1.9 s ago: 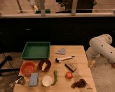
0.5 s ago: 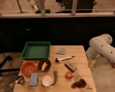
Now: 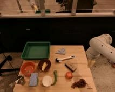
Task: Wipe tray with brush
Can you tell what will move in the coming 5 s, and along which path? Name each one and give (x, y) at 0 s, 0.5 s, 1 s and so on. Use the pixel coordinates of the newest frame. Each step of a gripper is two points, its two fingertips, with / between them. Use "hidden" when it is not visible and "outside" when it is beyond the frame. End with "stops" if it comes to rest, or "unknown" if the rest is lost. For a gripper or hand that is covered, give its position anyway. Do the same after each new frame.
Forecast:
robot's right gripper: (89, 67)/(86, 54) (88, 66)/(84, 53) (77, 63)/(73, 50) (75, 62)/(70, 50) (74, 61)/(69, 49) (71, 59)/(67, 48) (68, 59)/(65, 49) (68, 58)/(64, 49) (68, 59)/(66, 50) (67, 59)/(66, 50) (67, 60)/(66, 51)

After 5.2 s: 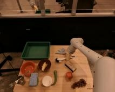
white dish brush with black bristles: (65, 59) (65, 59) (65, 59) (65, 59) (65, 57) (65, 55) (62, 53) (59, 53) (59, 53) (56, 50) (51, 47)
robot's right gripper: (67, 60)/(66, 51) (68, 60)/(67, 51) (69, 61)/(68, 52) (68, 59)/(67, 54) (68, 57)/(68, 56) (68, 56)/(68, 55) (67, 53)/(67, 52) (64, 51)/(63, 51) (64, 51)/(63, 51) (60, 49)/(60, 48) (55, 44)/(55, 44)

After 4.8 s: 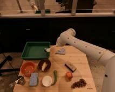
white dish brush with black bristles: (52, 47) (48, 46) (45, 46) (45, 46) (44, 46) (43, 47) (42, 48) (43, 47) (40, 48) (40, 48) (44, 47)
robot's right gripper: (57, 46)/(57, 45) (53, 44)/(52, 43) (49, 44)/(49, 44) (49, 44)/(49, 44) (48, 44)/(48, 43) (47, 44)/(46, 44) (45, 46)/(45, 46) (46, 45)/(46, 44) (44, 45)/(44, 44) (43, 45)/(42, 45) (48, 45)/(47, 44)

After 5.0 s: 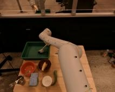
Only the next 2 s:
white dish brush with black bristles: (44, 47) (41, 47) (40, 49) (42, 48) (41, 47)
robot's right gripper: (48, 45)/(47, 44) (46, 44)/(45, 44) (43, 46)/(43, 45) (45, 46)/(44, 45) (46, 44)/(45, 44)

